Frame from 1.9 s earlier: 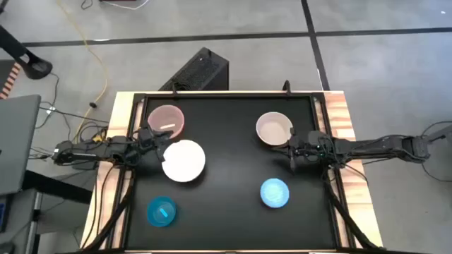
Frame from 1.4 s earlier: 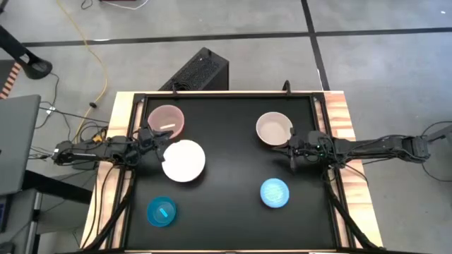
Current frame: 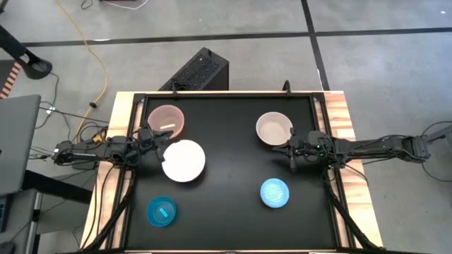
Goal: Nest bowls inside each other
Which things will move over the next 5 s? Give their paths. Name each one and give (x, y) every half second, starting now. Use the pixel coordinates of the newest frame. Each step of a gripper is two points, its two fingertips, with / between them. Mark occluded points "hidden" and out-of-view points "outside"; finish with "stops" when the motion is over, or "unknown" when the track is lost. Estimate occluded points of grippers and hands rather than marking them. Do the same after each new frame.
translucent pink bowl: (166, 122) (166, 122) (166, 122) (166, 122) (166, 122) (166, 122) (167, 122) (168, 121) (172, 113) (180, 97) (196, 99)
left gripper: (173, 132)/(173, 133) (173, 132)/(173, 133) (172, 130)/(172, 131) (169, 123)/(169, 125) (164, 116)/(165, 120) (165, 112)/(166, 118) (171, 111)/(172, 122) (173, 113)/(173, 125) (173, 115)/(173, 126) (173, 118)/(172, 126) (156, 108)/(160, 117)
right gripper: (272, 149)/(272, 147) (272, 148)/(272, 146) (272, 140)/(272, 139) (262, 128)/(263, 126) (222, 120)/(225, 115) (191, 118)/(195, 111) (180, 123)/(185, 118) (181, 125)/(185, 121) (186, 114)/(189, 112) (195, 96)/(198, 94) (209, 94)/(212, 91)

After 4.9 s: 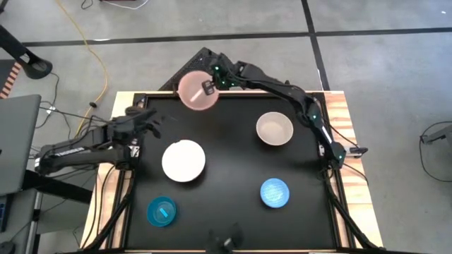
translucent pink bowl: (198, 90) (188, 135) (183, 155) (183, 158) (184, 160) stops
left gripper: (157, 109)/(160, 118) (151, 105)/(158, 112) (149, 103)/(158, 109) (150, 103)/(159, 109) (150, 103)/(159, 109) (150, 103)/(159, 109) (150, 103)/(159, 109) (150, 103)/(159, 110) (151, 103)/(160, 111) stops
right gripper: (211, 86)/(214, 83) (203, 127)/(205, 124) (197, 146)/(201, 143) (196, 149)/(200, 146) (195, 149)/(200, 146) (194, 147)/(201, 144) (196, 144)/(204, 143) (197, 142)/(205, 141) (203, 137)/(212, 137) (213, 131)/(222, 132) (222, 125)/(231, 126)

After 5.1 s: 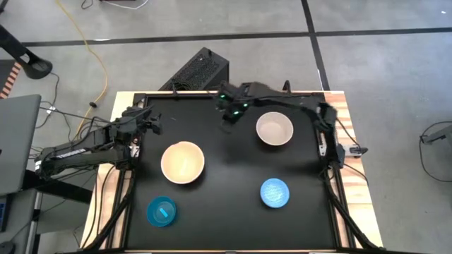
beige bowl: (275, 128) (275, 128) (275, 128) (266, 126) (241, 124) (208, 144) (174, 164) (175, 159) (180, 159) stops
left gripper: (154, 104)/(161, 114) (154, 104)/(161, 114) (154, 104)/(162, 114) (154, 104)/(162, 114) (153, 103)/(161, 112) (147, 95)/(156, 102) (141, 87)/(152, 92) (145, 93)/(155, 98) (146, 95)/(156, 99) stops
right gripper: (224, 124)/(233, 125) (247, 125)/(254, 124) (270, 126)/(275, 123) (277, 124)/(281, 120) (258, 122)/(260, 119) (224, 137)/(227, 134) (191, 152)/(194, 150) (190, 150)/(193, 147) (194, 149)/(197, 147) stops

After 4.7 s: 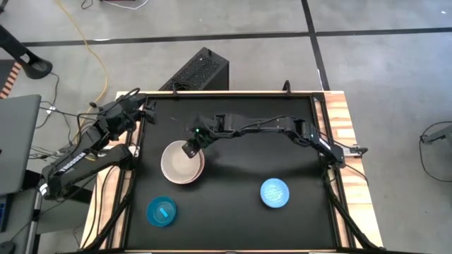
small light blue bowl: (275, 193) (275, 193) (275, 193) (275, 193) (275, 193) (275, 193) (275, 193) (275, 193) (275, 193) (267, 187) (245, 159)
left gripper: (146, 95)/(156, 101) (146, 96)/(156, 102) (147, 97)/(157, 103) (147, 97)/(157, 104) (147, 98)/(157, 104) (147, 98)/(157, 105) (147, 98)/(157, 105) (159, 99)/(167, 105) (169, 102)/(177, 107) (183, 117)/(187, 124) (196, 125)/(199, 134)
right gripper: (192, 149)/(198, 146) (193, 148)/(200, 145) (194, 147)/(201, 144) (195, 144)/(203, 142) (203, 144)/(211, 143) (234, 153)/(243, 155) (262, 169)/(271, 172) (270, 178)/(278, 177) (277, 185)/(284, 181) (272, 179)/(276, 176) (253, 152)/(256, 149)

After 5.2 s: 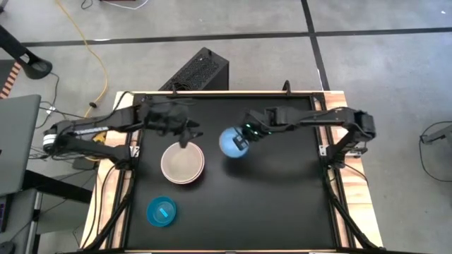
small light blue bowl: (234, 143) (227, 141) (220, 140) (210, 141) (194, 145) (181, 151) (182, 156) stops
left gripper: (200, 125)/(203, 133) (203, 127)/(206, 133) (206, 129)/(209, 133) (201, 131)/(204, 135) (185, 134)/(188, 137) (171, 140)/(174, 143) (172, 145)/(175, 148) (173, 148)/(176, 151) (173, 148)/(176, 151) (171, 149)/(177, 152) (167, 149)/(175, 151)
right gripper: (243, 137)/(246, 134) (236, 137)/(239, 134) (229, 137)/(233, 134) (230, 135)/(234, 133) (243, 131)/(248, 131) (252, 128)/(259, 130) (250, 128)/(257, 131) stops

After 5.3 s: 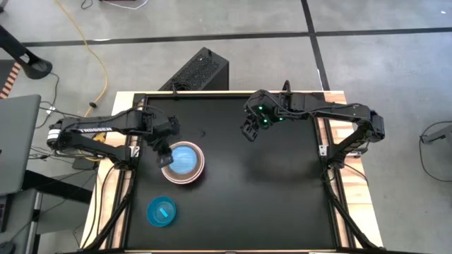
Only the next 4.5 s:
small translucent teal bowl: (162, 211) (162, 211) (162, 211) (162, 213) (156, 206) (177, 161) (181, 157) stops
left gripper: (163, 149)/(172, 149) (146, 186)/(155, 183) (149, 203)/(157, 202) (153, 202)/(156, 205) (147, 195)/(151, 197) (165, 151)/(169, 153) (171, 147)/(174, 150) (172, 148)/(175, 151) (180, 136)/(182, 141) (189, 123)/(189, 131)
right gripper: (249, 128)/(256, 131) (248, 136)/(256, 140) (248, 135)/(256, 139) (248, 134)/(256, 138) (248, 133)/(256, 136) (246, 131)/(254, 134) (245, 133)/(253, 137) stops

